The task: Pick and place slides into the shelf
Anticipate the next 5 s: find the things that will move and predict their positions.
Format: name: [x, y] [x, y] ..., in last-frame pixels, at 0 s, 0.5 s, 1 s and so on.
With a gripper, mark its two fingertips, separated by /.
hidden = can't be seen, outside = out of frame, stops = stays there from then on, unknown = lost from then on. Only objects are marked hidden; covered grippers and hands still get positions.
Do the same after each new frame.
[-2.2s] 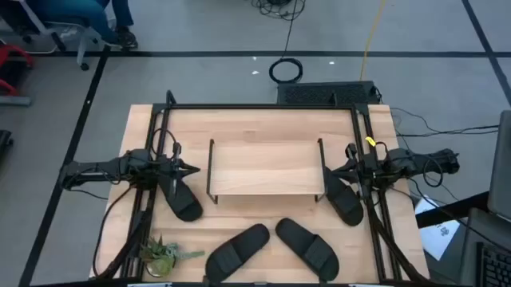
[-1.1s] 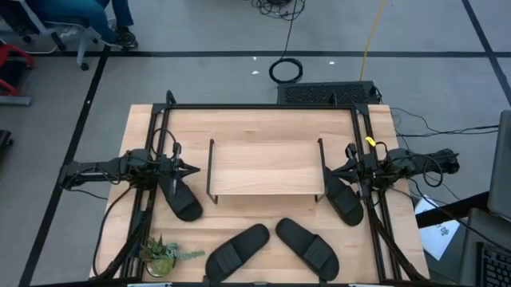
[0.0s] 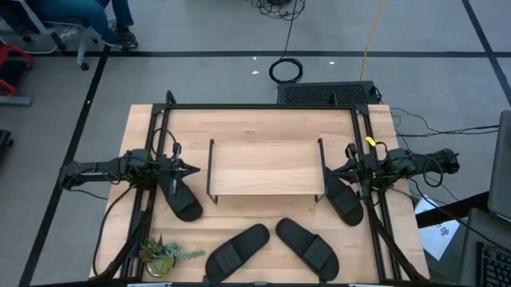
robot's left gripper: [200, 170]/[200, 170] [200, 170]/[200, 170] [200, 170]/[200, 170] [201, 169]/[201, 169] [200, 167]/[200, 167] [196, 162]/[196, 162] [198, 158]/[198, 159] stops
robot's right gripper: [331, 173]/[331, 173] [331, 173]/[331, 173] [331, 173]/[331, 173] [334, 169]/[334, 169] [328, 172]/[328, 172] [324, 173]/[324, 173] [321, 180]/[321, 177] [332, 223]/[332, 223] [335, 230]/[335, 230] [335, 241]/[335, 241] [332, 249]/[332, 249]

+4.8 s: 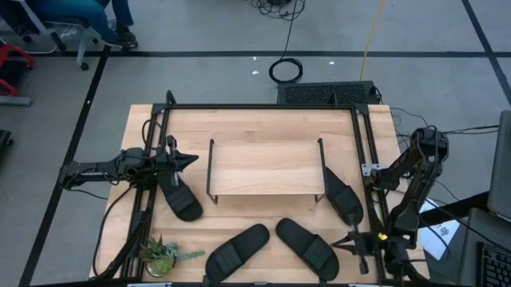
robot's right gripper: [331, 246]/[331, 246] [323, 237]/[323, 237] [316, 243]/[316, 243] [314, 244]/[312, 241] [312, 247]/[304, 238] [315, 250]/[307, 243] [311, 250]/[303, 244] [314, 252]/[306, 246] [315, 252]/[307, 247] [321, 257]/[314, 252] [321, 260]/[313, 255]

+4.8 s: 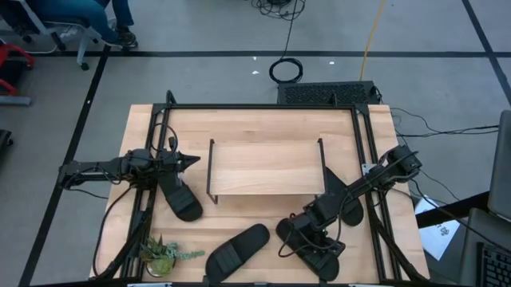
black slide sandal: [308, 250] [306, 251] [302, 250] [295, 242] [291, 234] [291, 230] [290, 214] [289, 199] [293, 201] [301, 228] [303, 237]
robot's right gripper: [322, 259]/[314, 254] [317, 262]/[311, 258] [310, 264]/[310, 263] [292, 244]/[292, 244] [293, 251]/[293, 251] [292, 248]/[292, 247] [290, 234]/[290, 233] [289, 215]/[289, 214] [293, 215]/[293, 215] [304, 244]/[304, 244] [303, 251]/[302, 251]

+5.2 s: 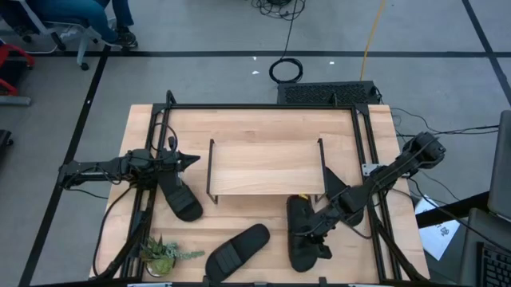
black slide sandal: [302, 234] [297, 225] [294, 218] [292, 220] [289, 225] stops
robot's right gripper: [300, 248]/[300, 247] [293, 238]/[293, 238] [289, 226]/[289, 225] [288, 232]/[286, 225] [289, 235]/[286, 226] [286, 239]/[282, 230] [305, 249]/[301, 239] [303, 251]/[299, 242] [297, 252]/[294, 243] [296, 245]/[293, 235] [295, 240]/[291, 230]

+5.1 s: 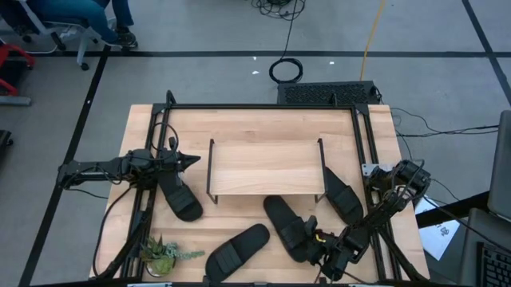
black slide sandal: [288, 229] [285, 225] [284, 222] [292, 213] [296, 199] stops
robot's right gripper: [293, 234]/[290, 225] [289, 229]/[288, 226] [289, 224]/[289, 224] [295, 216]/[295, 216] [295, 202]/[295, 202] [297, 204]/[297, 202] [295, 214]/[296, 206] [295, 221]/[296, 209] [294, 226]/[294, 214] [292, 238]/[290, 225] [301, 223]/[302, 214]

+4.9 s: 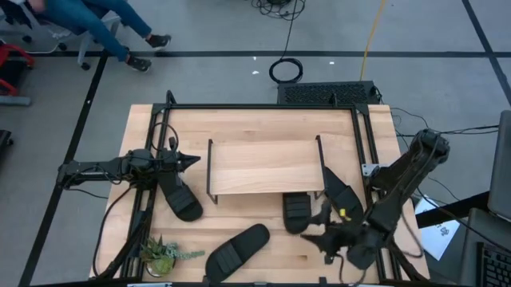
robot's left gripper: [201, 158]/[201, 158] [201, 158]/[201, 158] [201, 158]/[201, 158] [199, 155]/[199, 155] [194, 167]/[194, 168] [201, 188]/[201, 188] [221, 221]/[221, 221] [214, 250]/[214, 250] [224, 261]/[224, 261] [224, 265]/[222, 278] [223, 256]/[220, 273]
robot's right gripper: [300, 233]/[299, 221] [306, 200]/[306, 199] [319, 179]/[319, 179] [327, 174]/[327, 174] [327, 175]/[327, 175] [327, 175]/[327, 175] [326, 175]/[326, 175] [326, 177]/[326, 177] [328, 182]/[328, 182] stops

